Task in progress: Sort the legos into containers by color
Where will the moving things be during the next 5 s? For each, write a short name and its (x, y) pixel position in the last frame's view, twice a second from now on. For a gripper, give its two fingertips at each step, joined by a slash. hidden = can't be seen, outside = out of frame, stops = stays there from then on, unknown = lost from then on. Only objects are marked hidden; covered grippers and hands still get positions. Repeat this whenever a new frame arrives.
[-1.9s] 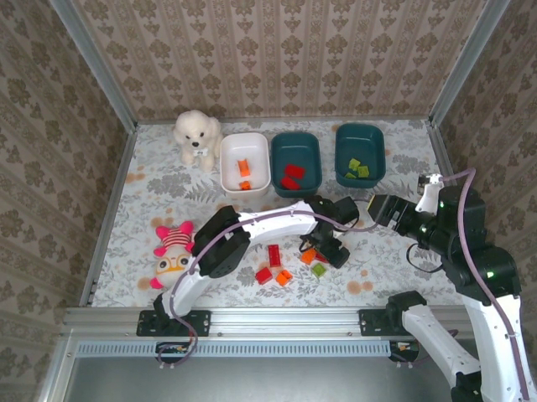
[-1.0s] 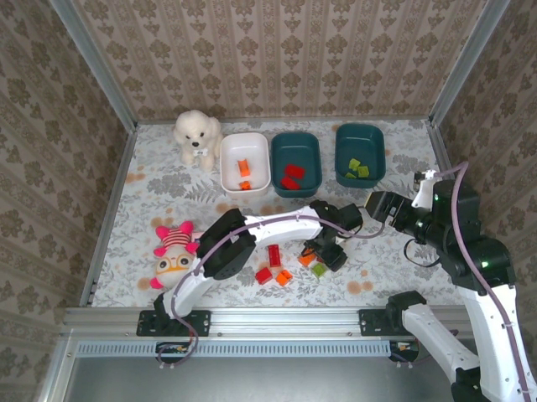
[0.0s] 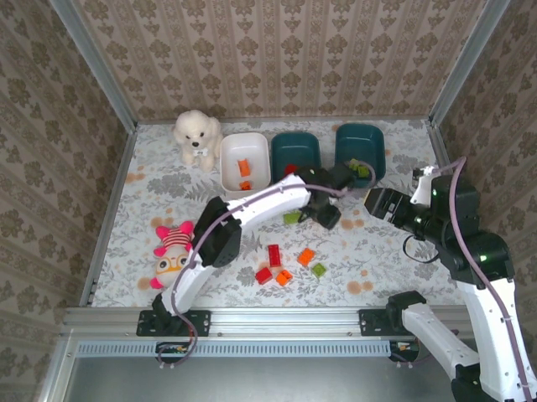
robot's left gripper: (313, 214)/(327, 223) (292, 161)/(307, 165) (297, 175)/(314, 179) (290, 166)/(312, 169) (225, 162)/(250, 158) (204, 228)/(227, 222) (205, 229)/(228, 222) (205, 229)/(228, 223) (206, 227)/(229, 221) stops
robot's right gripper: (368, 196)/(390, 205) (360, 187)/(382, 197) (358, 184)/(379, 195) (351, 189)/(373, 197) (311, 210)/(333, 208) (288, 236)/(314, 233) (288, 213)/(309, 224) (288, 207)/(304, 222) (288, 209)/(302, 224) (293, 216)/(302, 226) (294, 219)/(300, 225)

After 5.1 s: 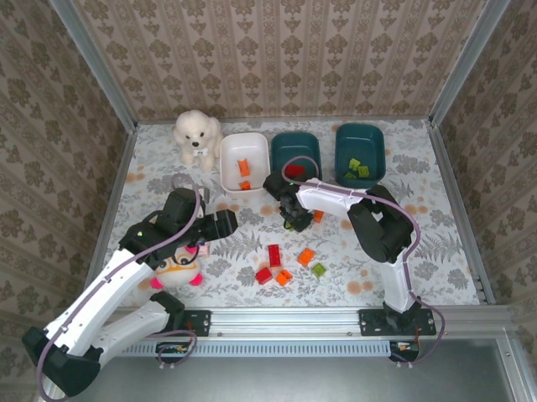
long green lego: (292, 221) (315, 194) (338, 167) (357, 146) (357, 150) stops
narrow orange lego: (319, 214) (319, 214) (319, 214) (319, 214) (319, 214) (319, 214) (319, 214) (319, 214) (287, 192) (255, 171) (260, 176)
robot's left gripper: (210, 226)/(233, 220) (239, 222)/(263, 221) (266, 197)/(290, 198) (273, 193)/(296, 194) (282, 197)/(305, 201) (299, 207)/(319, 213) (311, 207)/(329, 213) (313, 213)/(320, 216) (285, 177)/(292, 177) (251, 172)/(257, 170) (253, 178)/(265, 174)
robot's right gripper: (294, 219)/(300, 225) (321, 170)/(328, 175) (356, 143)/(363, 146) (356, 145)/(362, 148) (352, 141)/(366, 150) (356, 133)/(374, 142) (377, 212)/(398, 218) (370, 217)/(390, 223) (354, 213)/(372, 216) (308, 212)/(325, 212) (301, 212)/(318, 211)

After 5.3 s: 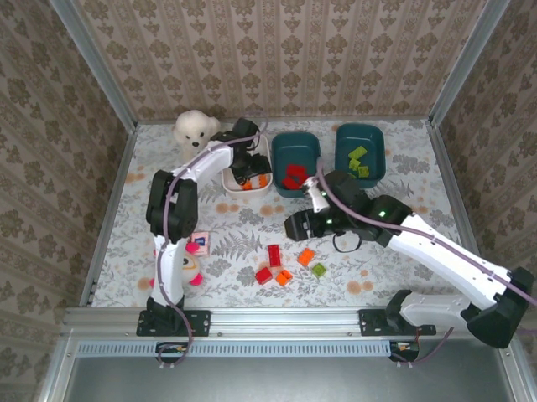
long red lego: (274, 255) (274, 255) (274, 255) (271, 246) (290, 197) (307, 158) (311, 158) (311, 158) (312, 158) (314, 158) hidden
robot's left gripper: (249, 178)/(265, 173) (208, 200)/(231, 192) (193, 239)/(217, 230) (198, 237)/(220, 230) (219, 211)/(240, 203) (227, 197)/(247, 189) (230, 199)/(251, 191) stops
robot's right gripper: (286, 228)/(305, 223) (267, 263)/(291, 254) (261, 258)/(281, 255) (267, 246)/(275, 245) (298, 149)/(306, 149) (306, 159)/(314, 158) (301, 155)/(318, 154) (304, 146)/(315, 146) (304, 158)/(321, 158) (306, 160)/(319, 161) (307, 161)/(315, 162)

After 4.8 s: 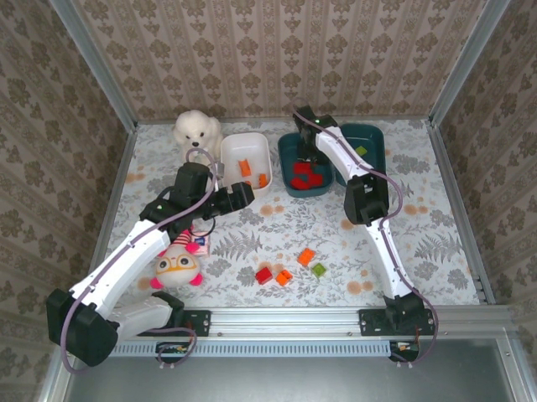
wide orange lego: (306, 256) (306, 256) (306, 256) (306, 256) (306, 256) (306, 256) (306, 257) (303, 257) (295, 249) (267, 192) (245, 168)
robot's left gripper: (230, 201)/(251, 194) (231, 200)/(252, 193) (231, 201)/(251, 194) (245, 217)/(267, 217) (267, 239)/(287, 247) (299, 242)/(321, 250) (298, 248)/(319, 256) (296, 251)/(312, 256) (294, 249)/(303, 252) (260, 185)/(271, 185) (238, 163)/(247, 163)
robot's right gripper: (307, 161)/(316, 162) (305, 153)/(313, 154) (300, 153)/(315, 156) (297, 146)/(314, 149) (326, 215)/(344, 219) (340, 241)/(358, 244) (349, 259)/(365, 257) (348, 260)/(364, 258) (344, 260)/(361, 259) (325, 248)/(343, 247) (299, 234)/(319, 235)

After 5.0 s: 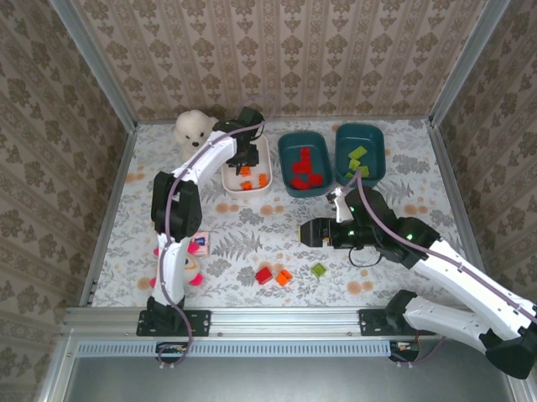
small green lego: (318, 270) (318, 270) (318, 270) (318, 270) (318, 270) (318, 270) hidden (347, 154) (345, 156) (344, 160) (342, 164)
long orange lego: (244, 168) (238, 173) (236, 178) (236, 178) hidden (236, 178) (236, 178) hidden hidden hidden hidden
robot's left gripper: (238, 163)/(247, 163) (232, 168)/(241, 167) (227, 173)/(244, 172) (233, 158)/(257, 156) (249, 210)/(273, 213) (242, 228)/(265, 231) (243, 239)/(264, 244) (242, 222)/(264, 222) (254, 201)/(276, 200) (253, 201)/(275, 200) (247, 220)/(270, 221)
robot's right gripper: (299, 234)/(319, 235) (293, 226)/(313, 226) (298, 228)/(320, 229) (316, 253)/(338, 261) (317, 260)/(332, 274) (314, 269)/(324, 278) (314, 203)/(322, 209) (350, 157)/(357, 161) (342, 160)/(349, 165) (340, 159)/(351, 170) (335, 141)/(350, 151)

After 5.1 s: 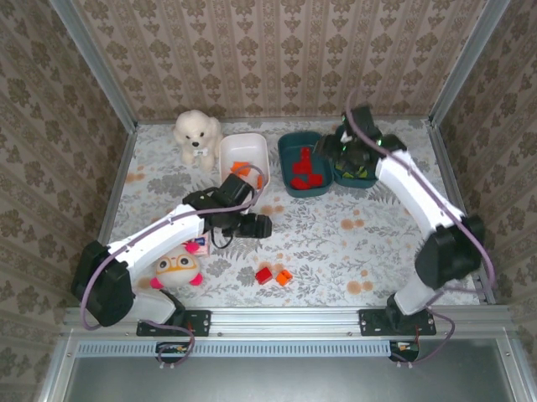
square orange lego: (284, 277) (284, 277) (284, 277) (284, 277) (284, 277) (283, 271) (283, 261) hidden (251, 148) (256, 152) (256, 152)
robot's left gripper: (244, 231)/(266, 231) (237, 262)/(261, 257) (259, 251)/(281, 258) (280, 258)/(296, 275) (278, 270)/(291, 285) (280, 274)/(287, 282) (273, 212)/(282, 216) (254, 151)/(263, 150) (246, 149)/(256, 146) (244, 151)/(259, 146) (210, 163)/(228, 152)
robot's right gripper: (321, 151)/(338, 159) (298, 239)/(316, 236) (312, 236)/(331, 235) (352, 234)/(369, 235) (347, 234)/(366, 237) (343, 233)/(362, 235) (331, 214)/(353, 214) (298, 195)/(318, 198) (288, 194)/(307, 197) (285, 197)/(304, 197) (258, 263)/(279, 249)

